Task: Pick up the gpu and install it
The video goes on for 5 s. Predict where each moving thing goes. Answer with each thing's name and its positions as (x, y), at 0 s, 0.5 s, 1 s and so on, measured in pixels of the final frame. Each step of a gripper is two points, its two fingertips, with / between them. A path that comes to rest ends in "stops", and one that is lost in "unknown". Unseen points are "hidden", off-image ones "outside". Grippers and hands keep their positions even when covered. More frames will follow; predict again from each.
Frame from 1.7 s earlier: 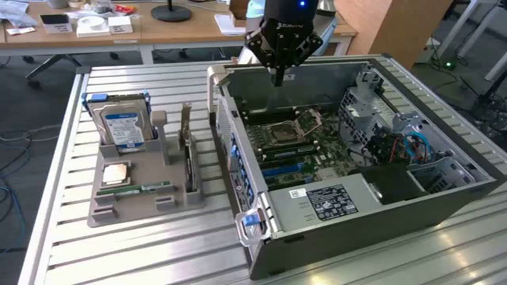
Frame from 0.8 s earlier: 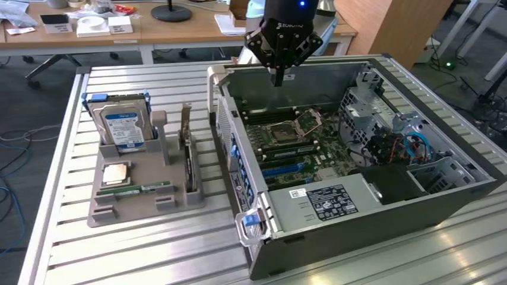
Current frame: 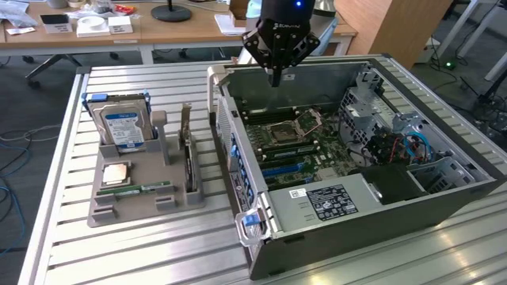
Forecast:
gripper: (273, 83)/(273, 83) (267, 83)/(266, 83) (259, 84)/(259, 84) (250, 85)/(249, 85) (241, 86)/(240, 86) (232, 87)/(232, 87) (224, 88)/(223, 88) (216, 89)/(215, 89) (207, 90)/(207, 90) (199, 91)/(199, 91) (191, 91)/(191, 91)

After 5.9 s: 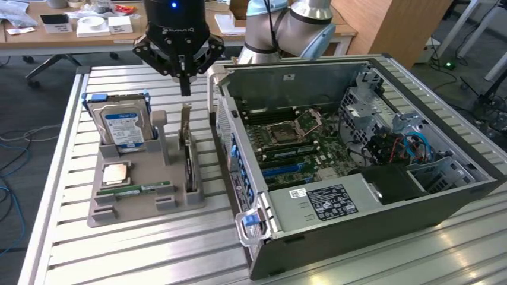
gripper: (186, 92)/(186, 92) (183, 92)/(183, 92) (180, 93)/(180, 93) (179, 93)/(178, 93) (178, 93)/(178, 93) (179, 94)/(178, 94) (179, 96)/(179, 96) (179, 97)/(179, 97) (179, 98)/(179, 98) (179, 100)/(179, 100) (178, 103)/(178, 103)

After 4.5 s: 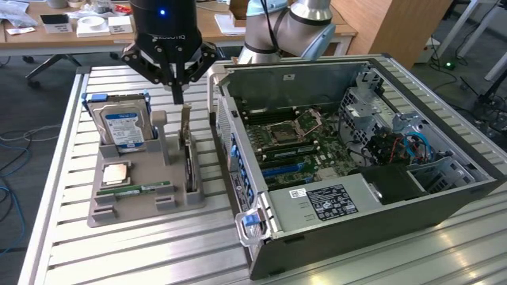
gripper: (179, 100)/(179, 100) (178, 103)/(178, 103) (176, 103)/(175, 103) (175, 105)/(175, 105) (176, 105)/(175, 105) (176, 105)/(175, 105) (176, 105)/(174, 105) (184, 104)/(167, 105) (186, 104)/(165, 105) stops

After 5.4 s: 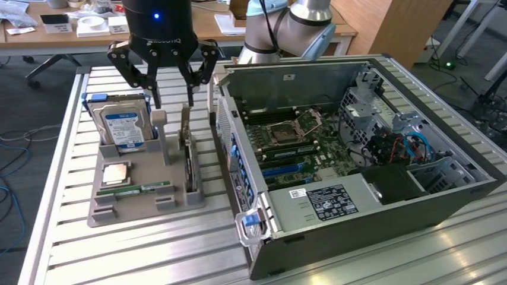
gripper: (190, 103)/(160, 104) (190, 103)/(160, 105) (190, 106)/(161, 107) (190, 106)/(161, 108) (190, 107)/(161, 108) (190, 109)/(162, 111) (190, 110)/(162, 112) (190, 110)/(162, 112) (190, 112)/(162, 113) (190, 115)/(162, 117) (191, 117)/(163, 119)

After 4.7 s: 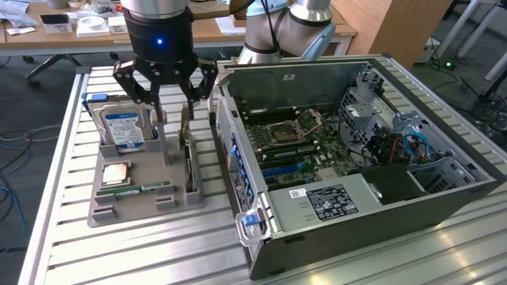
gripper: (190, 116)/(162, 118) (191, 117)/(163, 119) (191, 119)/(163, 121) (191, 120)/(163, 122) (191, 122)/(163, 124) (191, 123)/(163, 125) (191, 124)/(163, 126) (191, 126)/(164, 128) stops

